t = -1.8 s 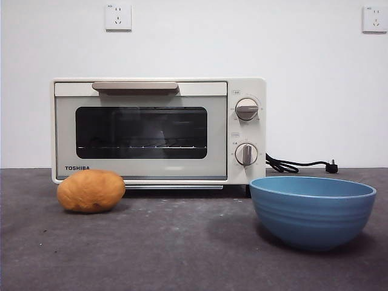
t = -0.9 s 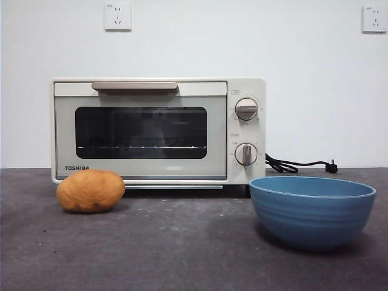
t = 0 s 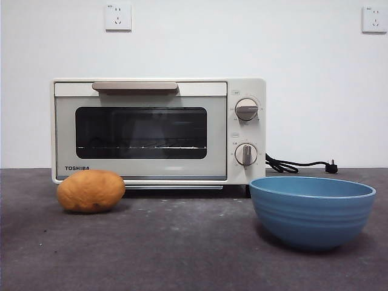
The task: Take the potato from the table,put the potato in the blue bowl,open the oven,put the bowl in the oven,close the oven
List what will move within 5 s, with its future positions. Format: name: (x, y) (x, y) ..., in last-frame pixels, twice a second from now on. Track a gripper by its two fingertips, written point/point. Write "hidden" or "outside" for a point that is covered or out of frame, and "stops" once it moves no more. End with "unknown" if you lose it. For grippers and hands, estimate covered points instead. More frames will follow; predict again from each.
orange-brown potato: (91, 191) (91, 191) (91, 191) (91, 191) (91, 191) (91, 191) (91, 191) (87, 191) (89, 176) (158, 23) (257, 5)
right gripper: outside outside outside outside (161, 0)/(206, 34) (79, 116)/(132, 114) (66, 175)/(116, 157) (67, 196)/(108, 174) (74, 177)/(111, 160) (140, 10)/(183, 22) outside

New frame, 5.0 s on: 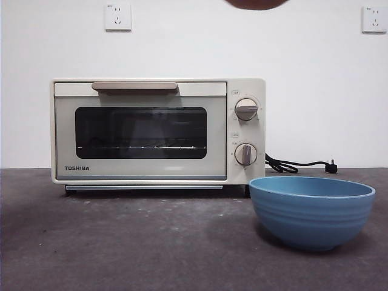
orange-brown potato: (256, 1) (279, 99) (300, 180) (309, 194) (309, 200) stops
toaster oven door: (141, 130) (141, 130) (141, 130) (141, 130) (141, 130) (141, 130) (140, 130) (132, 145) (126, 176) (125, 192) (125, 192)
left gripper: outside outside outside outside outside (113, 70)/(111, 70) (125, 79)/(123, 79) (112, 120)/(110, 120) (95, 85)/(93, 85) outside outside
right gripper: outside outside (280, 181)/(330, 172) (290, 175)/(341, 169) (314, 69)/(372, 92) (343, 49)/(385, 71) (349, 44)/(387, 67) (350, 45)/(387, 67) (349, 47)/(387, 69) (345, 110)/(387, 119) (345, 174)/(374, 173)

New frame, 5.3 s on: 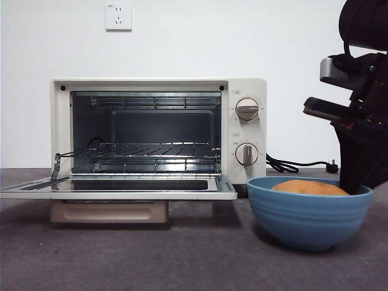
orange-brown potato: (311, 200) (262, 125) (200, 97) (173, 120) (165, 126) (160, 127) stops
blue bowl: (309, 212) (261, 134) (200, 104) (173, 125) (165, 132) (160, 133) stops
right gripper: (347, 198)/(361, 194) (301, 126)/(312, 128) (237, 102)/(245, 104) (206, 124)/(212, 125) (197, 122)/(213, 131) (192, 115)/(215, 125) (199, 83)/(223, 93) (218, 31)/(246, 45) outside outside outside

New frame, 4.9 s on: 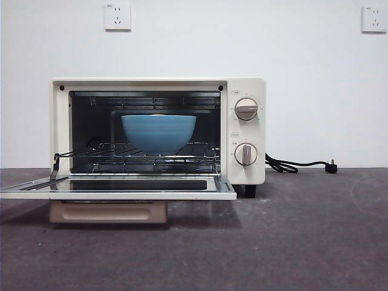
blue bowl: (159, 133) (159, 133) (161, 129) (164, 121) (166, 123) (166, 128) stops
toaster oven door: (125, 192) (125, 192) (127, 177) (131, 146) (138, 130) (142, 130) stops
left gripper: outside outside (17, 193)/(15, 195) (40, 150)/(38, 152) (57, 104)/(55, 106) (59, 72)/(57, 74) (58, 34)/(56, 35) outside outside outside outside

